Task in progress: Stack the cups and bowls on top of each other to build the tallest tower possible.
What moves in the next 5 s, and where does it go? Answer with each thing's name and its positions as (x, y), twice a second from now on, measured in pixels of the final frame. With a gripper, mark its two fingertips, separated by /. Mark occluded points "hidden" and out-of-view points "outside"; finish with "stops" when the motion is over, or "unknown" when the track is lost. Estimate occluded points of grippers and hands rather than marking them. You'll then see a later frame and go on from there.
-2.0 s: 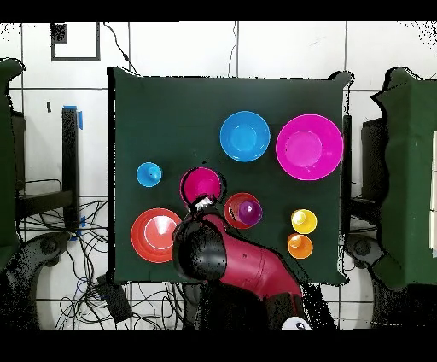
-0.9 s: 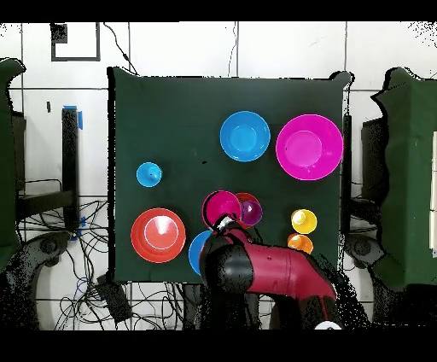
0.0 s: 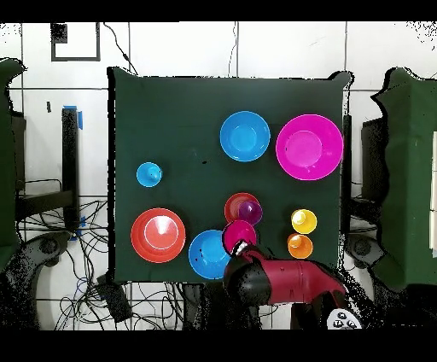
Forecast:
small pink bowl: (240, 236) (251, 233) (262, 228) (243, 225) (221, 232) (229, 242) (244, 240) (246, 239) (249, 238) (251, 235) (255, 232)
small red bowl: (242, 211) (242, 211) (242, 211) (242, 211) (242, 211) (242, 211) (242, 211) (242, 211) (242, 210) (242, 204) (241, 202)
purple cup: (250, 212) (250, 212) (250, 212) (250, 212) (250, 212) (250, 212) (250, 212) (250, 212) (249, 210) (249, 204) (248, 202)
gripper: (254, 246)/(254, 246) (268, 243)/(268, 243) (278, 238)/(278, 238) (252, 234)/(252, 234) (230, 245)/(230, 245) (244, 252)/(244, 252) (261, 248)/(261, 248) (260, 250)/(260, 250) (263, 249)/(263, 249) (267, 244)/(267, 244) (270, 236)/(270, 236)

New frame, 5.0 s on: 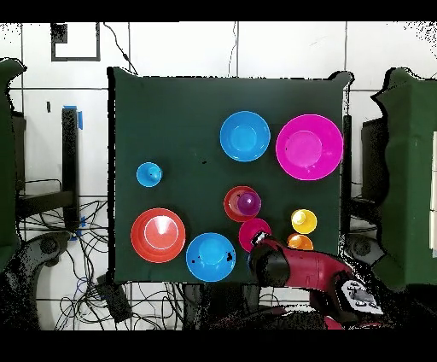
small pink bowl: (255, 234) (254, 221) (241, 208) (225, 202) (218, 213) (220, 228) (233, 218) (223, 197) (213, 182) (223, 170) (235, 168)
small red bowl: (242, 204) (238, 191) (229, 174) (221, 169) (221, 169) (221, 169) (221, 169) (221, 169) (223, 167) (227, 163) (226, 168)
purple cup: (249, 204) (245, 190) (237, 175) (227, 171) (227, 171) (227, 171) (227, 171) (227, 171) (229, 163) (238, 155) hidden
blue bowl: (245, 137) (245, 137) (245, 136) (245, 135) (245, 135) (245, 135) (245, 135) (245, 135) (247, 131) (253, 122) (254, 120)
gripper: (270, 238)/(270, 238) (269, 225)/(269, 225) (256, 212)/(256, 212) (240, 206)/(240, 206) (233, 214)/(233, 214) (232, 237)/(232, 237) (251, 225)/(251, 225) (242, 205)/(242, 205) (227, 186)/(227, 186) (240, 176)/(240, 176) (254, 179)/(254, 179)

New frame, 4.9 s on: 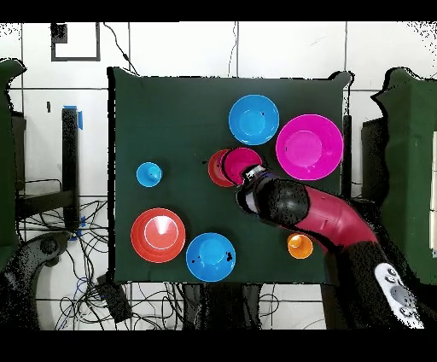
small pink bowl: (242, 166) (210, 176) (190, 174) (203, 178) (217, 180) (210, 185) (210, 187) (238, 168) (253, 156) (237, 154) (223, 154)
purple cup: hidden (232, 161) (228, 163) (225, 167) (223, 168) (223, 167) (223, 167) (223, 167) (223, 167) (223, 167) hidden
gripper: (254, 178)/(254, 178) (223, 191)/(223, 191) (205, 188)/(205, 188) (222, 192)/(222, 192) (233, 192)/(233, 192) (222, 196)/(222, 196) (224, 197)/(224, 197) (253, 177)/(253, 177) (264, 167)/(264, 167) (252, 165)/(252, 165) (236, 164)/(236, 164)

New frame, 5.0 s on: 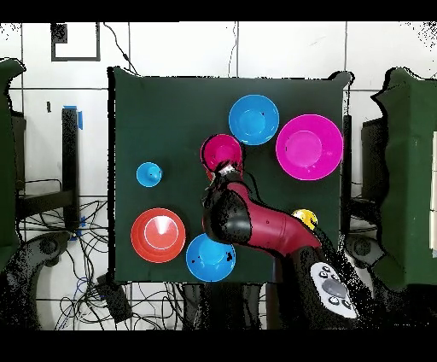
small pink bowl: (222, 154) (219, 152) (229, 152) (226, 155) (221, 158) (217, 160) (217, 161) (218, 162) (224, 165) (233, 166) (227, 161)
gripper: (235, 163)/(235, 163) (232, 162)/(232, 162) (243, 162)/(243, 162) (247, 165)/(247, 165) (232, 168)/(232, 168) (230, 171)/(230, 171) (230, 171)/(230, 171) (229, 173)/(229, 173) (234, 175)/(234, 175) (245, 177)/(245, 177) (241, 172)/(241, 172)

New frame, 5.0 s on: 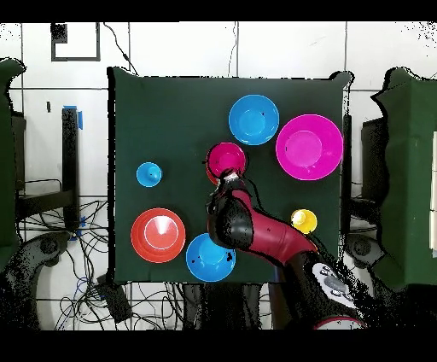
small pink bowl: (227, 161) (217, 160) (217, 160) (218, 162) (220, 165) (218, 170) (220, 171) (224, 170) (228, 166) (232, 164) (232, 164)
gripper: (238, 171)/(238, 171) (228, 170)/(228, 170) (229, 170)/(229, 170) (230, 172)/(230, 172) (231, 177)/(231, 177) (229, 182)/(229, 182) (229, 184)/(229, 184) (233, 181)/(233, 181) (238, 178)/(238, 178) (241, 177)/(241, 177) (241, 176)/(241, 176)

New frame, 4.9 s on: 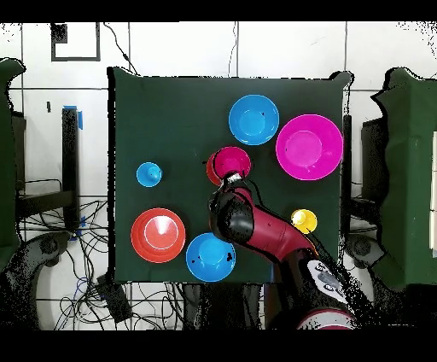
small pink bowl: (232, 164) (232, 163) (229, 161) (225, 159) (222, 158) (222, 159) (220, 164) (220, 167) (223, 172) (229, 176) (231, 176)
gripper: (241, 176)/(241, 176) (241, 176)/(241, 176) (239, 175)/(239, 175) (234, 171)/(234, 171) (231, 170)/(231, 170) (230, 172)/(230, 172) (227, 178)/(227, 178) (226, 180)/(226, 180) (230, 186)/(230, 186) (238, 190)/(238, 190) (239, 189)/(239, 189)

